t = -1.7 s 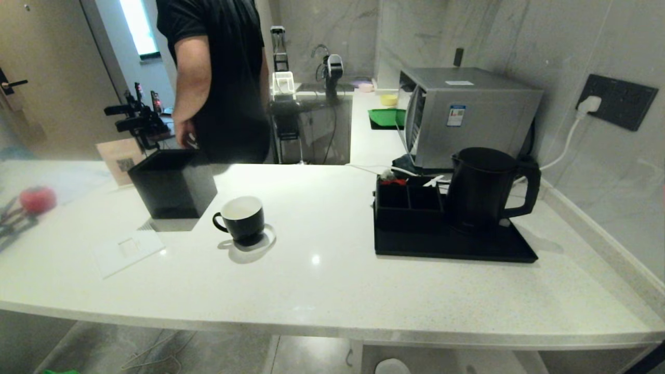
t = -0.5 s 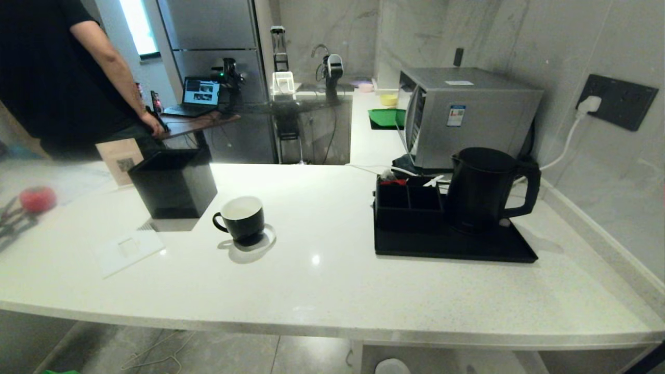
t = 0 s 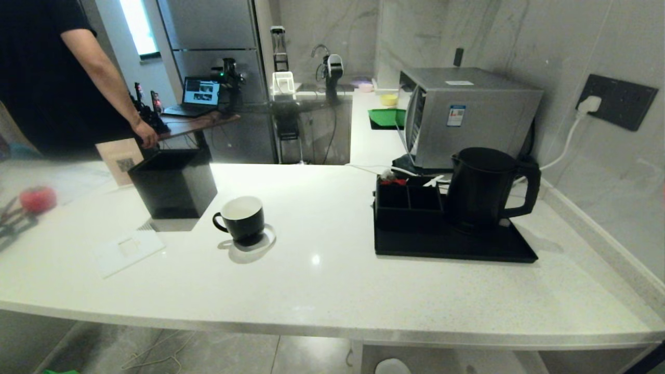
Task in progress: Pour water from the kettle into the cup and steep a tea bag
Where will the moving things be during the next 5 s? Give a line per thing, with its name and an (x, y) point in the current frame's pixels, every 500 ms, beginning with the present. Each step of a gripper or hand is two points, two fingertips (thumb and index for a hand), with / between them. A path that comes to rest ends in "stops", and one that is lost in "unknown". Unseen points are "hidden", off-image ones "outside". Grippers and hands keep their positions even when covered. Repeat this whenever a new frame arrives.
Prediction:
human hand on the left: outside outside (129, 157)/(127, 166) (105, 156)/(108, 164) (106, 151)/(111, 159) (109, 154)/(113, 161) (112, 156)/(115, 163) (107, 155)/(112, 162) (101, 154)/(108, 161) (100, 155)/(107, 161) outside
human hand on the right: (155, 137)/(149, 148) outside outside (113, 127)/(120, 130) (102, 140)/(109, 145) outside outside outside (102, 136)/(110, 139) (105, 136)/(113, 140) (108, 138)/(116, 142)
robot's right gripper: outside outside outside outside outside outside outside outside outside outside (661, 292)/(663, 291)

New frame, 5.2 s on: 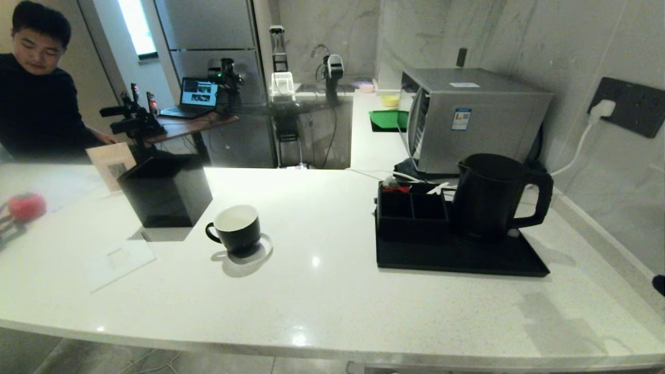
human hand on the left: outside outside outside outside outside (20, 142)/(40, 143) (25, 142)/(43, 144) (28, 137)/(47, 140) (31, 132)/(51, 135) stops
human hand on the right: (109, 138)/(116, 142) (110, 139)/(117, 143) (110, 139)/(117, 143) (110, 139)/(117, 143) (110, 139)/(117, 143) (110, 139)/(117, 143) (110, 139)/(117, 143) (79, 129)/(76, 129) (48, 118)/(34, 115) (48, 120)/(33, 118) (49, 121)/(32, 121)
robot's right gripper: (641, 272)/(642, 272) (588, 252)/(589, 252) (545, 239)/(564, 238) (529, 218)/(566, 216) (519, 203)/(562, 205) (515, 197)/(562, 200) (515, 190)/(563, 194) (515, 186)/(564, 191) (510, 183)/(559, 189) (509, 179)/(558, 186) (510, 175)/(558, 182)

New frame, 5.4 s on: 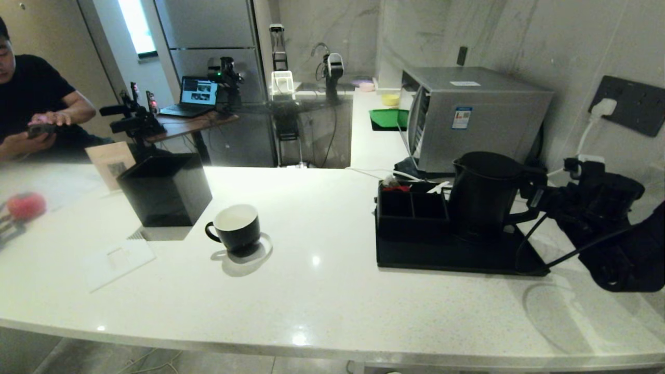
black electric kettle: (489, 194) (490, 194) (496, 195) (497, 196) (498, 196) (500, 193) (502, 188) (507, 185) (510, 184) (514, 183) (518, 183)
human hand on the left: (33, 133)/(54, 136) (34, 134)/(55, 137) (30, 144)/(57, 145) outside outside outside outside outside outside outside (45, 12)/(40, 2)
human hand on the right: (49, 122)/(31, 123) (52, 119)/(38, 116) (68, 81)/(55, 72) outside outside outside outside outside (59, 23)/(53, 12) (65, 29)/(58, 20) (59, 39)/(51, 33)
robot's right gripper: (510, 174)/(558, 180) (518, 173)/(549, 177) (527, 175)/(541, 177) (526, 174)/(540, 176) (529, 173)/(543, 175) (534, 167)/(548, 169) (540, 161)/(555, 164) (547, 158)/(563, 161) (551, 153)/(567, 156) (555, 152)/(571, 155) (563, 150)/(579, 153)

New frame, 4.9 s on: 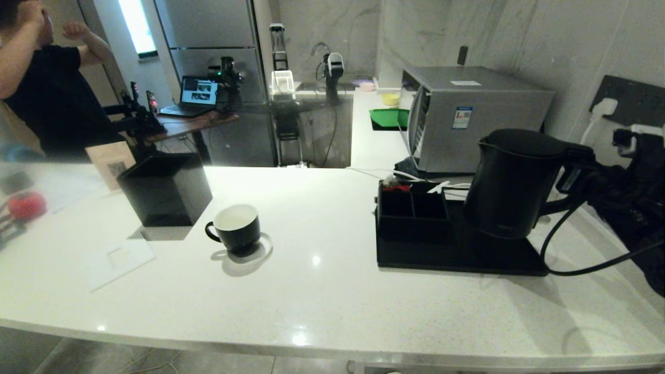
black electric kettle: (516, 183) (521, 185) (528, 191) (534, 197) (537, 200) (537, 202) (537, 205) (537, 209) (537, 213) (539, 218) (543, 218)
human hand on the left: (45, 12)/(40, 2) outside outside (9, 8)/(3, 3) (17, 112)/(19, 116) (16, 142)/(23, 148) (15, 155)/(23, 161) stops
human hand on the right: (72, 36)/(64, 29) (24, 48)/(15, 45) (28, 50)/(18, 47) (37, 54)/(26, 50) (13, 55)/(3, 57) (21, 61)/(11, 69) (33, 42)/(21, 43) outside outside outside outside
robot's right gripper: (561, 151)/(578, 153) (567, 151)/(584, 154) (575, 157)/(593, 160) (582, 163)/(601, 166) (586, 166)/(605, 169) (586, 167)/(604, 171) (585, 169)/(604, 172) (583, 173)/(602, 176) (582, 179)/(601, 183) (586, 182)/(605, 185) (591, 183)/(610, 186)

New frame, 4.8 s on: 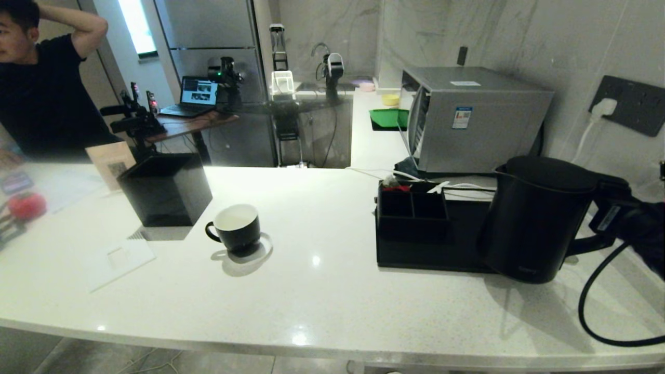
human hand on the left: (15, 155)/(24, 161) (12, 154)/(22, 160) (10, 154)/(18, 160) (11, 153)/(19, 159) (12, 152)/(20, 159) (14, 153)/(22, 159) (26, 166)/(35, 175) (40, 156)/(65, 154) (58, 158)/(78, 161) (77, 162)/(91, 170) (94, 164)/(103, 176)
human hand on the right: outside outside outside outside outside (64, 31)/(58, 28) (65, 32)/(60, 24) (73, 33)/(69, 19) (93, 33)/(90, 19) (114, 32)/(111, 19) (130, 32)/(128, 19)

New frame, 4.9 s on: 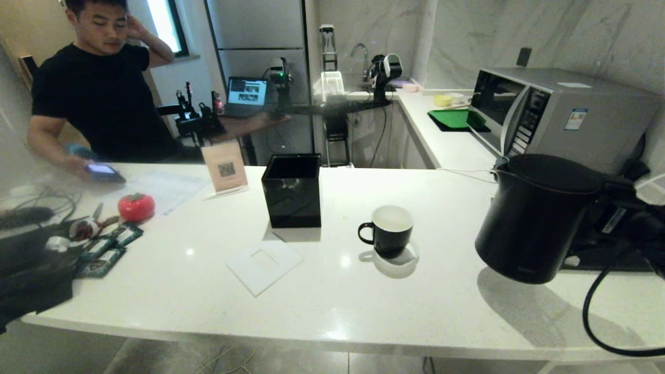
black electric kettle: (542, 218) (540, 218) (536, 216) (524, 207) (506, 198) (488, 193) (477, 192) (474, 193) (473, 193) (471, 193) (467, 194)
human hand on the left: (91, 164)/(100, 177) (100, 165)/(111, 175) (106, 166)/(116, 175) (101, 164)/(98, 175) (135, 156)/(145, 163) (151, 159)/(162, 163) stops
human hand on the right: (129, 32)/(127, 19) (134, 32)/(132, 20) (139, 32)/(136, 21) (141, 34)/(138, 24) (141, 33)/(138, 24) (132, 22)/(128, 11) (121, 13)/(111, 4) (125, 16)/(114, 7) (123, 29)/(114, 21) (119, 42)/(111, 35) (84, 47)/(74, 45)
robot's right gripper: (592, 185)/(611, 188) (589, 184)/(608, 187) (583, 180)/(602, 183) (565, 169)/(583, 171) (539, 155)/(557, 156) (521, 149)/(538, 149) (509, 148)/(525, 147) (505, 148)/(522, 147) (503, 149)/(519, 147) (498, 145)/(514, 141) (488, 146)/(504, 141)

